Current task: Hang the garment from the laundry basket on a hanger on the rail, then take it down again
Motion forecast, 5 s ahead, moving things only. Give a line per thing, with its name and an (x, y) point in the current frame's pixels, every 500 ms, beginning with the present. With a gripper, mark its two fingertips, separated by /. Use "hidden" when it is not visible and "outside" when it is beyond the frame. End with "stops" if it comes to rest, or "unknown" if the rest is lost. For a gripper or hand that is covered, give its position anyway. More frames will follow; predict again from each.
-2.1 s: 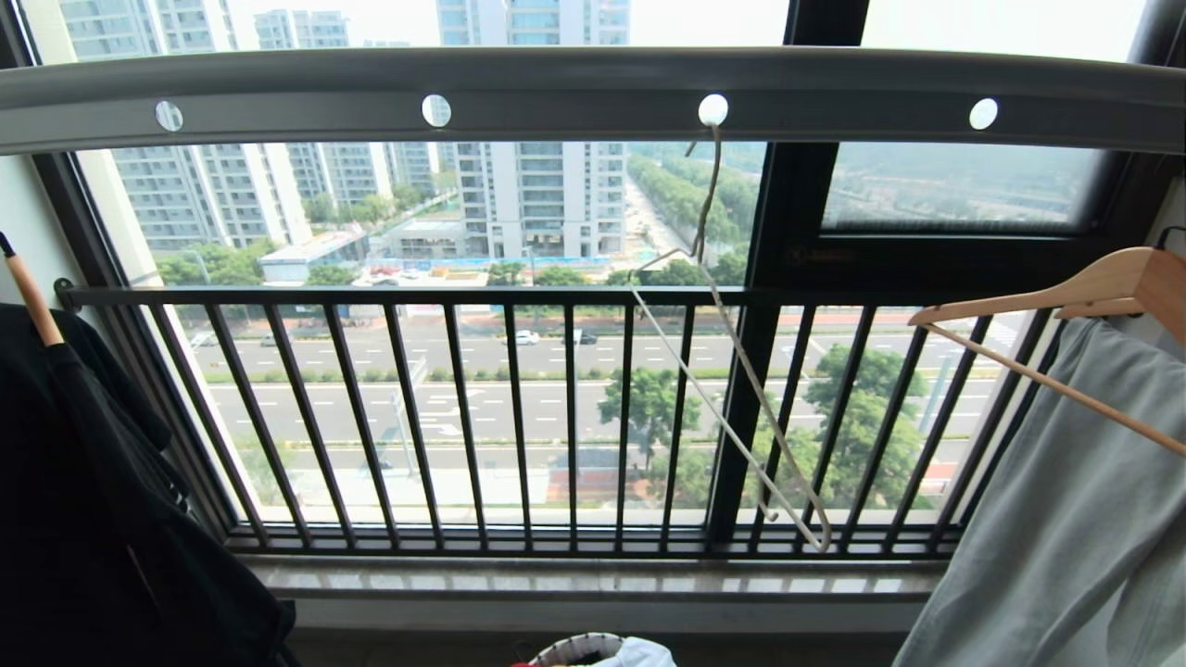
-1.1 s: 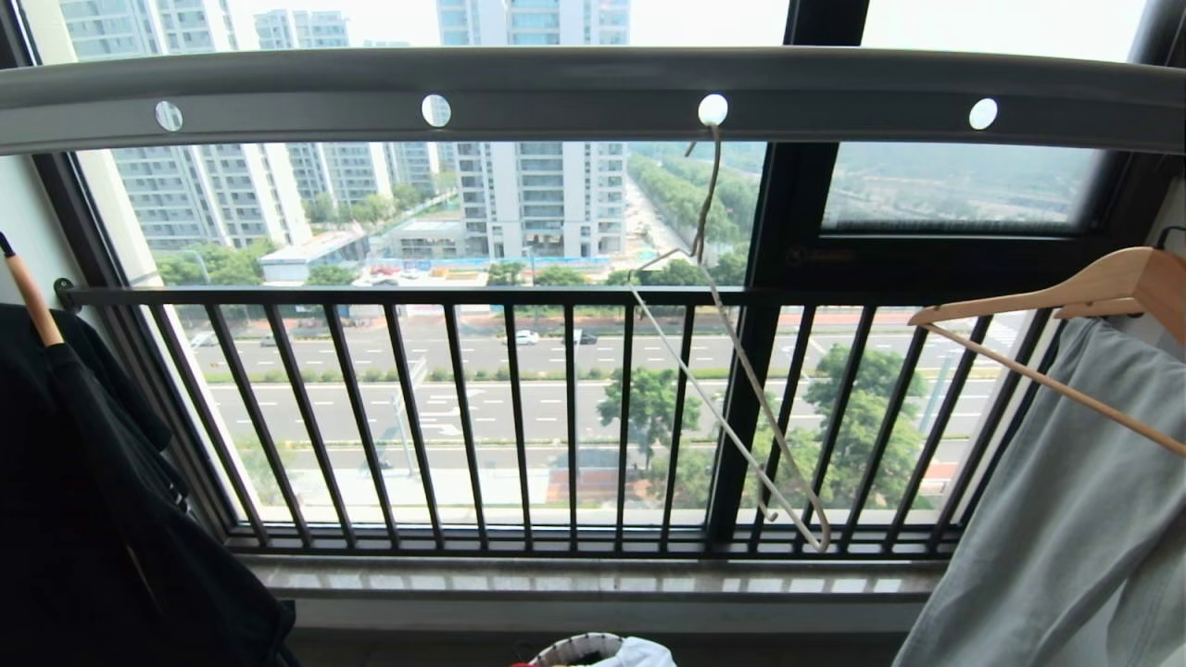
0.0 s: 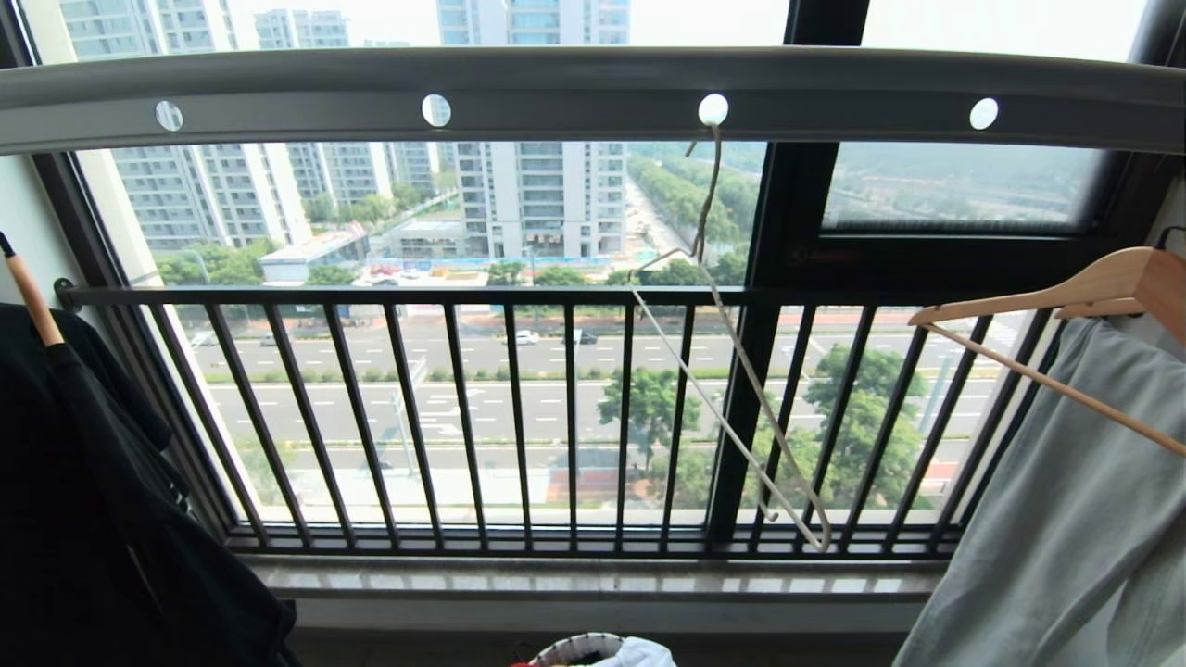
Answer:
white wire hanger: (725, 352) (725, 352) (725, 352) (725, 352) (725, 352) (726, 352) (726, 349) (736, 344) (747, 339) (755, 332) (762, 323)
robot's right gripper: outside (1151, 426)/(1152, 425) (1032, 403)/(1045, 395) (797, 392)/(876, 373) (699, 390)/(805, 368) (679, 393)/(791, 368) (698, 386)/(776, 366) (738, 372)/(746, 370) (746, 372)/(752, 370) (756, 365)/(761, 364) (756, 359)/(762, 357)

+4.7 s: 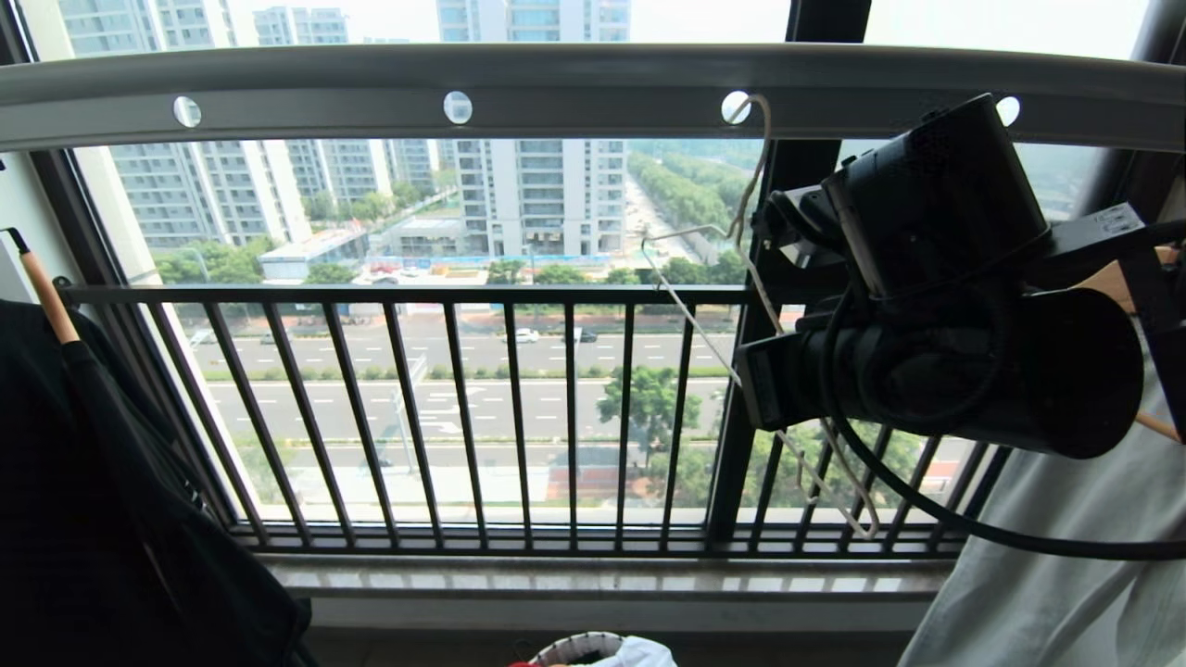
white wire hanger: (758, 330) (763, 320) (796, 343) (841, 382) (887, 421) (888, 442) (882, 461) (880, 470) stops
robot's right gripper: (757, 363)/(762, 362) (759, 356)/(765, 354) (784, 355)/(791, 353) (853, 392)/(860, 390) (928, 500)/(934, 497) (905, 532)/(910, 530) (916, 544)/(922, 542) (920, 544)/(925, 542) stops

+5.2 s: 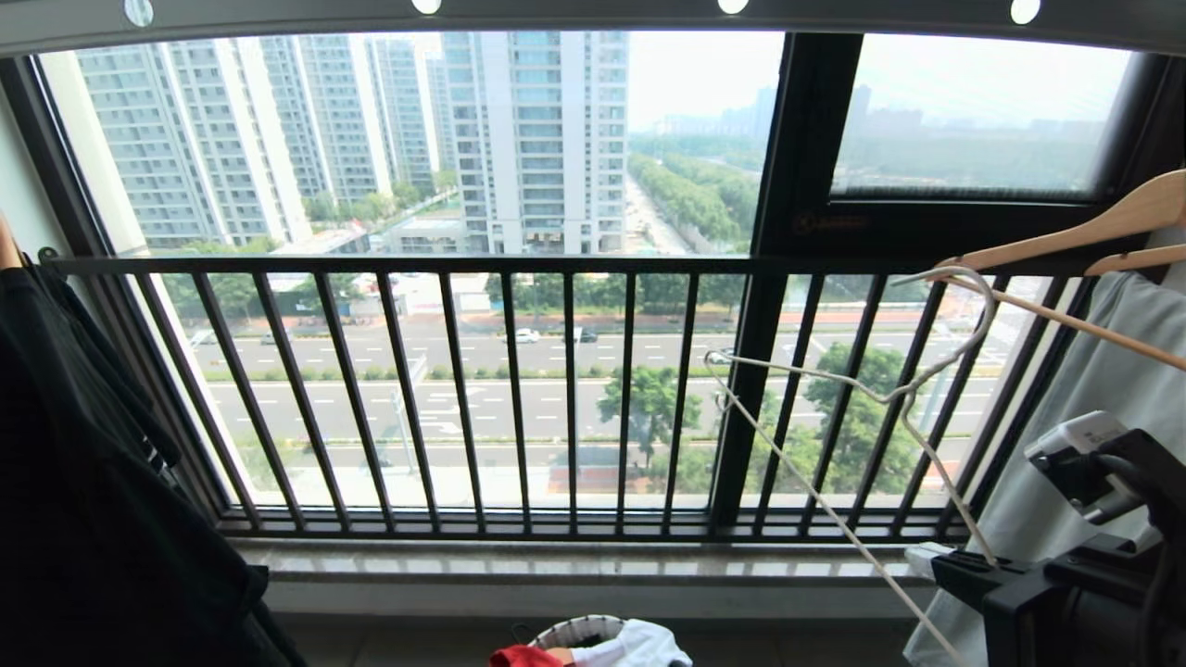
white wire hanger: (882, 478) (882, 480) (881, 481) (881, 487) (887, 491) (896, 491) (903, 491) (913, 487) (922, 483) (941, 462) (963, 436)
red shirt: (528, 661) (528, 660) (529, 656) (529, 646) (525, 632) (522, 612) (518, 598) stops
robot's right gripper: (920, 555)/(926, 553) (919, 558)/(924, 556) (919, 561)/(924, 559) (921, 568)/(927, 566) (928, 574)/(933, 572) (939, 580)/(944, 578) (943, 580)/(948, 577) (949, 577)/(954, 574) (956, 573)/(962, 570) (973, 564)/(978, 562) (991, 555)/(996, 552)

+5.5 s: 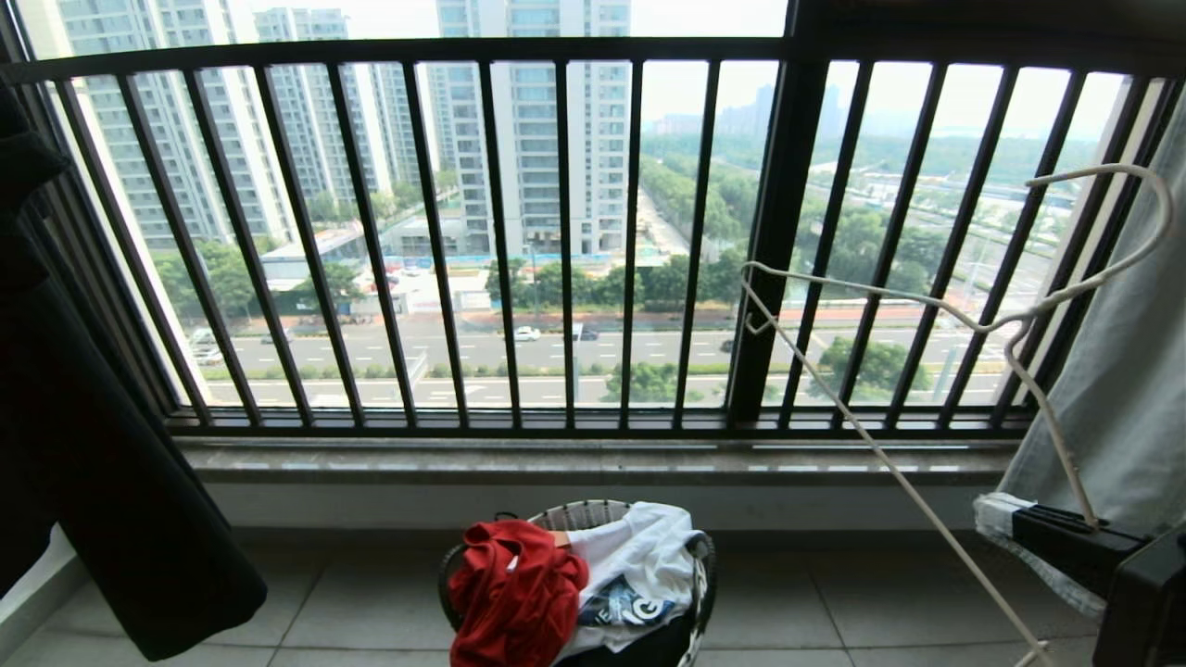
white wire hanger: (984, 411) (882, 352) (784, 395) (751, 427) (754, 418) (760, 394) (768, 359) (771, 352) (777, 331) (787, 311) (795, 306)
red shirt: (515, 593) (515, 593) (515, 593) (514, 588) (513, 578) (511, 565) (507, 554) (503, 544) stops
robot's right gripper: (989, 505)/(995, 503) (902, 427)/(908, 424) (802, 476)/(806, 471) (788, 503)/(791, 497) (796, 480)/(799, 474) (795, 462)/(798, 457) (795, 445)/(799, 440) (795, 442)/(799, 438) (797, 418)/(801, 414) (801, 413)/(805, 409) (808, 401)/(812, 397)

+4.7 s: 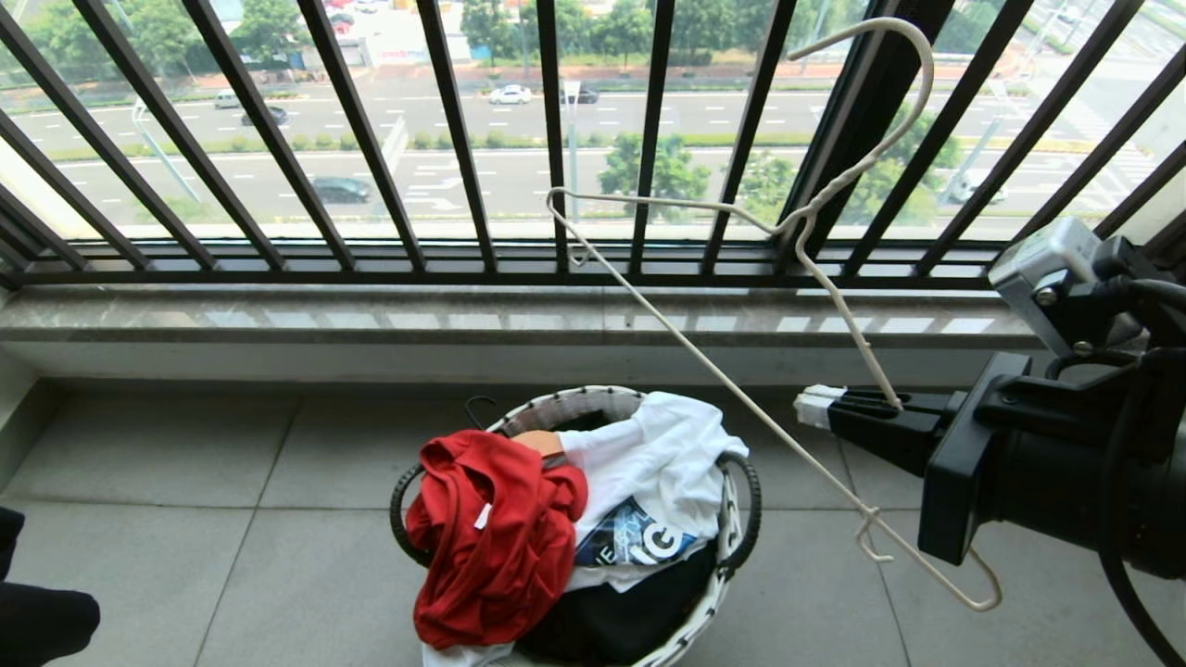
white wire hanger: (791, 309) (797, 304) (814, 288) (823, 281) (825, 279) (828, 276) (827, 279) (827, 279) stops
robot's left gripper: outside outside (119, 590)/(123, 592) (358, 501)/(362, 502) (494, 517)/(497, 518) (499, 513)/(507, 516) (475, 502)/(530, 522) (484, 501)/(526, 516) (500, 504)/(503, 505) (525, 467)/(529, 468) (579, 446)/(583, 447)
robot's right gripper: (805, 404)/(809, 400) (809, 400)/(813, 396) (827, 382)/(831, 379) (831, 374)/(835, 371) (836, 367)/(840, 364) (838, 362)/(842, 359) (835, 365)/(839, 362) (835, 366)/(839, 363) (834, 366)/(839, 363) (837, 364)/(841, 361) (842, 359)/(846, 356)

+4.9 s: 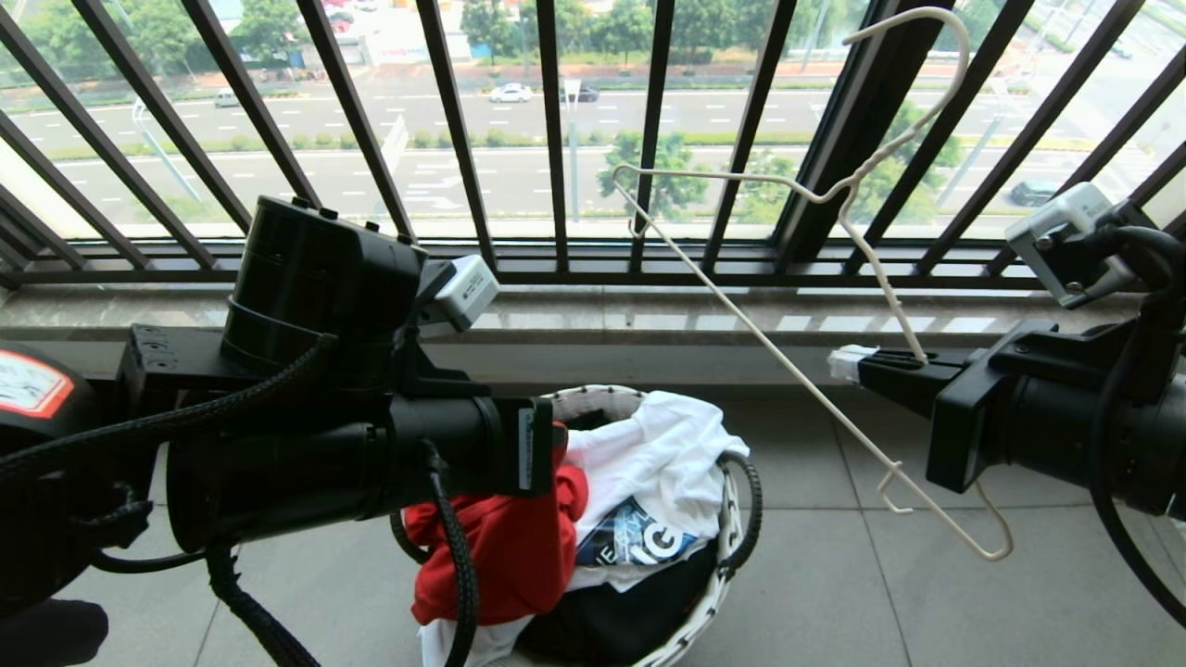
white wire hanger: (834, 276) (840, 272) (843, 269) (845, 266) (848, 261) (851, 258) (851, 258) (855, 255) stops
red shirt: (498, 519) (509, 538) (521, 547) (513, 541) stops
robot's left gripper: (567, 435)/(571, 435) (595, 510)/(599, 511) (578, 531)/(624, 544) (516, 504)/(593, 542) (514, 546)/(517, 550) (508, 540)/(508, 545) (516, 496)/(506, 562) (517, 485)/(494, 580) (543, 460)/(525, 556) (550, 434)/(532, 527) (550, 392)/(539, 484)
robot's right gripper: (841, 360)/(845, 357) (845, 356)/(850, 353) (849, 352)/(853, 350) (847, 354)/(852, 352) (849, 351)/(853, 348) (855, 344)/(859, 341) (854, 344)/(858, 342) (857, 341)/(862, 339) stops

